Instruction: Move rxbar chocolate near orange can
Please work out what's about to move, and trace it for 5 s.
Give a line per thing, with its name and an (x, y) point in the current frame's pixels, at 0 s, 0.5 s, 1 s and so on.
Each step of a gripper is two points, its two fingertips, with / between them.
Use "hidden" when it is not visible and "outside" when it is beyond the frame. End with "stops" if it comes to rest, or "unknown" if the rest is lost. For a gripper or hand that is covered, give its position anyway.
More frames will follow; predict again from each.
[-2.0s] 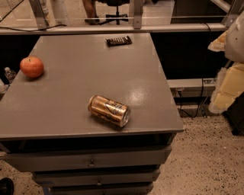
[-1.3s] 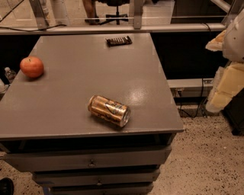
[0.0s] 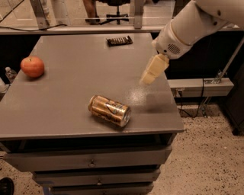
robot gripper with yellow fingers: (143, 83)/(153, 43) (137, 74)/(149, 38) (131, 66)/(145, 32) (125, 56)/(141, 25) (119, 43)/(136, 14) (114, 39)/(131, 15) (113, 43)/(129, 19) (117, 47)/(131, 25) (119, 49)/(133, 27) (116, 48)/(131, 28) (117, 50)/(131, 29)

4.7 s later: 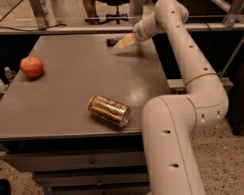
robot gripper with yellow fingers: (116, 48)/(131, 28) (117, 51)/(131, 29) (121, 52)/(134, 28) (122, 52)/(136, 30) (117, 55)/(133, 34) (110, 58)/(128, 38) (107, 53)/(125, 35) (106, 47)/(124, 33) (108, 47)/(125, 34) (109, 48)/(126, 36) (111, 48)/(124, 38)

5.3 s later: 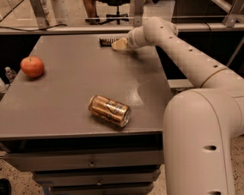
black rxbar chocolate bar: (112, 42) (110, 42) (109, 42) (109, 42) (109, 42) (109, 42) (109, 42) (109, 42) (109, 42) (108, 42) (107, 42)
robot gripper with yellow fingers: (113, 47)/(123, 40) (119, 44)/(123, 40) (122, 42)/(124, 40) (122, 42)/(124, 39) (119, 42)/(122, 39) (109, 46)/(124, 37) (102, 50)/(122, 35) (100, 50)/(119, 36) (97, 51)/(116, 37) (97, 50)/(114, 37) (96, 49)/(113, 37)

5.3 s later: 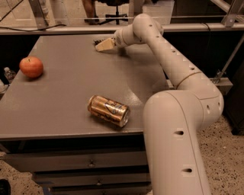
black rxbar chocolate bar: (106, 42) (103, 42) (100, 42) (98, 42) (98, 42) (98, 42) (110, 36) (125, 27) (136, 36) (136, 37) (133, 42)
robot gripper with yellow fingers: (96, 49)/(112, 37) (97, 47)/(109, 38) (99, 45)/(106, 40) (100, 44)/(104, 40) (100, 44)/(104, 40) (100, 44)/(104, 40) (111, 37)/(114, 34) (127, 27)/(129, 24) (139, 35)/(141, 32) (138, 37)/(140, 33) (135, 41)/(137, 38)

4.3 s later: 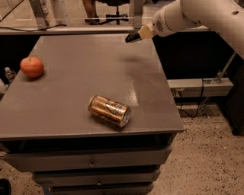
black rxbar chocolate bar: (137, 36) (134, 41) (135, 48) (139, 56) (143, 64) (147, 74) (152, 84) (149, 90) (146, 92) (146, 96) (149, 98)
robot gripper with yellow fingers: (139, 35)/(141, 32) (136, 40)/(138, 36) (138, 46)/(140, 43) (142, 54)/(144, 51) (147, 62)/(149, 58) (151, 72)/(153, 68) (156, 82)/(157, 77) (153, 87)/(154, 83) (151, 90)/(152, 85) (144, 93)/(157, 82) (137, 92)/(165, 73)

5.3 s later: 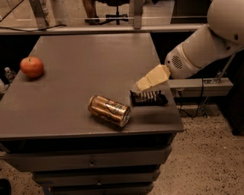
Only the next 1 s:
robot gripper with yellow fingers: (134, 89)/(165, 68) (136, 73)/(164, 49) (138, 56)/(164, 30)

